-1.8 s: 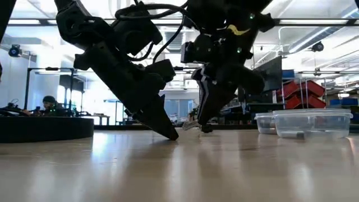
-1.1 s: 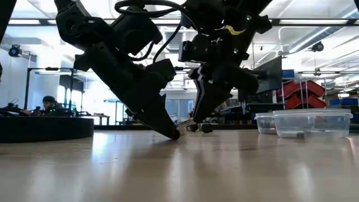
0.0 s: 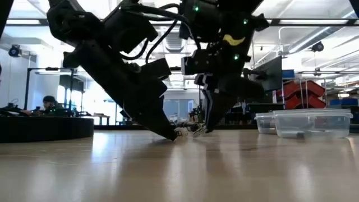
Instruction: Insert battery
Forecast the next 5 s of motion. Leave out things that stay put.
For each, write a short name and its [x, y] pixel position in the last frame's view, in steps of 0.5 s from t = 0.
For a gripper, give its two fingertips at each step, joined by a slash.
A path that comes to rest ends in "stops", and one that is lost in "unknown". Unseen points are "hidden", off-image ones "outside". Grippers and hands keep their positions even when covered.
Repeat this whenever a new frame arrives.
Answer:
silver battery: [201, 130] [190, 132] [190, 129] [194, 119] [194, 118] [192, 118] [188, 122] [188, 128] [187, 123] [184, 119] [183, 118]
left gripper: [173, 140]/[178, 135] [175, 138]/[179, 134] [174, 138]/[178, 134] [173, 138]/[177, 134] [169, 140]/[173, 136] [168, 141]/[171, 136] [168, 141]/[171, 136] [165, 141]/[169, 136] [169, 141]/[172, 137] [173, 141]/[176, 137] [172, 141]/[176, 137]
right gripper: [209, 132]/[206, 128] [200, 132]/[197, 129] [200, 128]/[197, 125] [201, 118]/[198, 115] [203, 118]/[199, 114] [201, 118]/[198, 114] [197, 123]/[193, 119] [197, 129]/[194, 125] [196, 124]/[192, 120] [195, 120]/[191, 116] [194, 119]/[190, 115]

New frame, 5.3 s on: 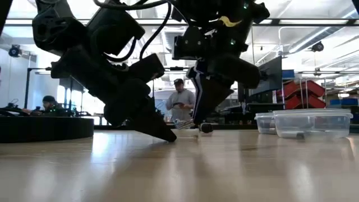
right gripper: [197, 125]/[194, 120] [195, 131]/[191, 127] [193, 132]/[189, 128] [197, 129]/[194, 125] [199, 129]/[195, 125] [200, 125]/[195, 121] [202, 121]/[197, 117] [202, 122]/[198, 118] [200, 125]/[196, 122] [199, 128]/[194, 125] [200, 121]/[195, 118]

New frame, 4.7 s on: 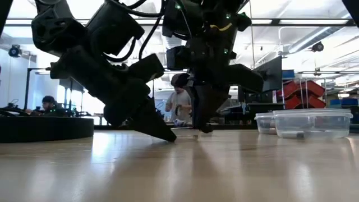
left gripper: [172, 141]/[176, 137] [173, 141]/[176, 137] [173, 141]/[177, 136] [172, 141]/[169, 127] stops
right gripper: [198, 130]/[194, 127] [201, 115]/[196, 112] [204, 101]/[198, 97] [217, 61]/[213, 58] [187, 104]/[184, 101] [174, 115]/[171, 112] [173, 105]/[170, 102] [172, 107]/[169, 103] [171, 116]/[168, 112] [173, 116]/[170, 112] [175, 117]/[171, 113]

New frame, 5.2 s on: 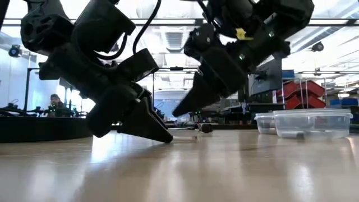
silver battery: [181, 129] [181, 130] [180, 132] [181, 132] [180, 132] [181, 132] [183, 132] [185, 132] [186, 134] stops
white battery holder: [181, 133] [180, 133] [179, 133] [180, 134] [180, 134] [181, 134] [183, 133] [185, 133] [186, 135] stops
left gripper: [171, 141]/[168, 128] [171, 141]/[167, 128] [171, 141]/[167, 128] [169, 142]/[168, 129] [172, 128]/[173, 117] [177, 128]/[180, 120] [178, 135]/[180, 128] [180, 136]/[180, 129] [182, 134]/[184, 130] [181, 133]/[189, 128] [180, 132]/[192, 124]
right gripper: [176, 117]/[172, 113] [176, 122]/[172, 119] [176, 128]/[173, 125] [177, 105]/[175, 101] [184, 104]/[182, 99] [188, 107]/[185, 103] [189, 108]/[186, 103] [189, 108]/[186, 103] [196, 109]/[193, 105] [200, 114]/[197, 110] [201, 116]/[197, 113]

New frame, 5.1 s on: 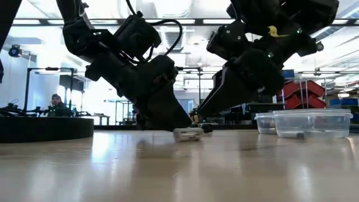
silver battery: [188, 134] [187, 135] [187, 134] [187, 134] [189, 134] [192, 132] [197, 123] [198, 106] [203, 85] stops
white battery holder: [188, 134] [187, 135] [187, 134] [187, 134] [189, 134] [192, 132] [197, 123] [197, 106] [202, 85] [203, 84] [204, 83]
left gripper: [179, 132]/[192, 123] [171, 122]/[177, 116] [163, 138]/[175, 134] [171, 139]/[195, 131] [182, 138]/[192, 131] [191, 136]/[189, 129] [194, 126]/[192, 116] [195, 110]/[196, 99] [199, 90]/[199, 78] [198, 87]/[199, 78] [198, 84]/[200, 77]
right gripper: [200, 116]/[196, 113] [214, 92]/[211, 89] [208, 90]/[205, 86] [203, 94]/[200, 91] [219, 90]/[216, 87] [238, 89]/[235, 86] [261, 92]/[258, 89] [247, 82]/[244, 78] [218, 89]/[215, 83] [217, 89]/[215, 80] [215, 89]/[215, 78]

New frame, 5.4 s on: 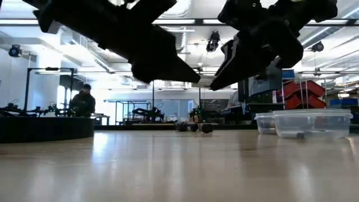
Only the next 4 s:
silver battery: [205, 82] [205, 82] [204, 81] [205, 82] [207, 83] [203, 91] [188, 110] [185, 114] [188, 109]
white battery holder: [205, 82] [205, 82] [204, 81] [205, 82] [206, 83] [203, 91] [188, 110] [184, 114] [187, 109]
left gripper: [197, 82]/[200, 77] [198, 85]/[204, 76] [199, 88]/[209, 75] [201, 88]/[209, 77] [203, 88]/[207, 80] [196, 96]/[199, 91] [180, 114]/[183, 110] [176, 117]/[179, 113] [180, 113]/[183, 108]
right gripper: [213, 90]/[215, 76] [213, 89]/[215, 75] [212, 88]/[214, 74] [213, 88]/[215, 74] [216, 85]/[215, 75] [239, 85]/[234, 82] [283, 98]/[279, 95] [302, 110]/[298, 108] [318, 119]/[313, 118]

